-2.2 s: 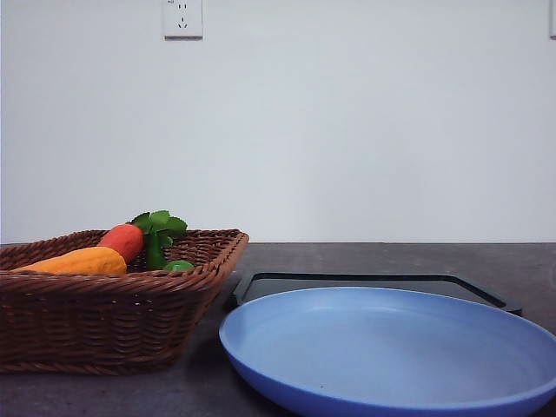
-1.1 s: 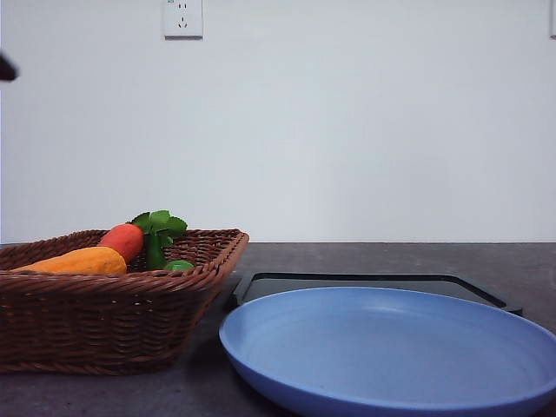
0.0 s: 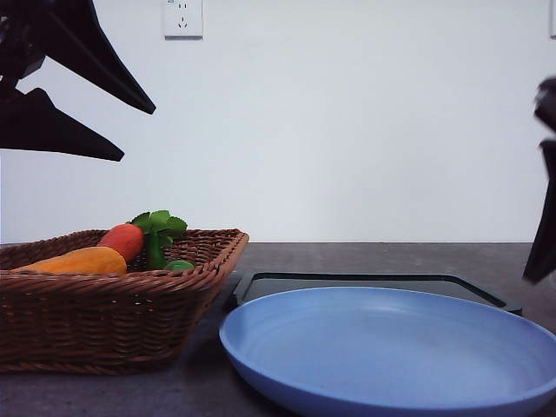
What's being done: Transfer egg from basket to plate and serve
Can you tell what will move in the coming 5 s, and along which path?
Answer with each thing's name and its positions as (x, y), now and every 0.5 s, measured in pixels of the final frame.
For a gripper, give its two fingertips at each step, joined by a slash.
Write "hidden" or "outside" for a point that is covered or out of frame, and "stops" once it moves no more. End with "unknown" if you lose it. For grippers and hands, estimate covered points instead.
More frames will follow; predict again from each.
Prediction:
blue plate: (391, 354) (390, 353) (397, 331) (439, 253) (451, 231) (463, 209) (463, 209) (457, 211) (439, 215) (428, 235) (426, 262)
brown egg: hidden hidden hidden hidden hidden hidden hidden (173, 239) (319, 117) (383, 108) (393, 171)
robot's left gripper: (131, 144)/(153, 110) (132, 144)/(153, 110) (126, 152)/(156, 105) (129, 186)/(167, 146) (148, 274)/(188, 250) (147, 324)/(188, 306) (158, 330)/(181, 321) (172, 252)/(194, 241) (346, 61)/(367, 32) (429, 147)/(461, 133) (427, 212)/(474, 201)
robot's right gripper: (534, 281)/outside (493, 360)/(506, 370) (498, 342)/(498, 342) (551, 245)/(551, 245) outside outside outside outside (552, 198)/(552, 198) (549, 239)/(549, 239) (546, 237)/(546, 237)

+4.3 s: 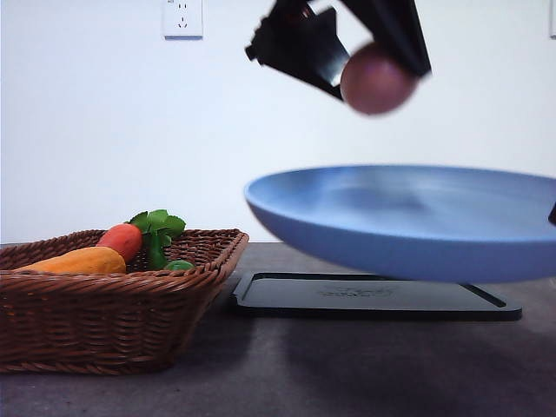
blue plate: (429, 223) (427, 249) (424, 275) (421, 298) (404, 274) (376, 268) (376, 272) (376, 277) stops
brown egg: (378, 78) (388, 142) (399, 205) (406, 264) (368, 265) (352, 266) (351, 269) (351, 272) (349, 274) stops
robot's left gripper: (409, 97)/(439, 76) (432, 208)/(466, 200) (413, 218)/(473, 204) (341, 36)/outside outside outside outside outside (122, 33)/(122, 33) (88, 80)/(88, 80) (48, 89)/(48, 89)
robot's right gripper: (553, 227)/(553, 227) (547, 238)/(547, 238) outside (535, 303)/(535, 303) (494, 284)/(494, 284) (449, 283)/(449, 283) (443, 282)/(458, 295) (486, 198)/(493, 202) (519, 62)/(519, 62) (541, 78)/(541, 78) (547, 122)/(547, 122)

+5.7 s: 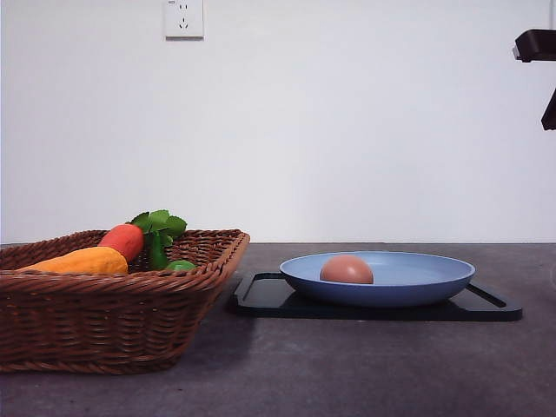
robot's right gripper: (548, 121)/(548, 121) (548, 121)/(548, 121) (548, 121)/(548, 121) (548, 121)/(548, 121) outside outside outside outside stops

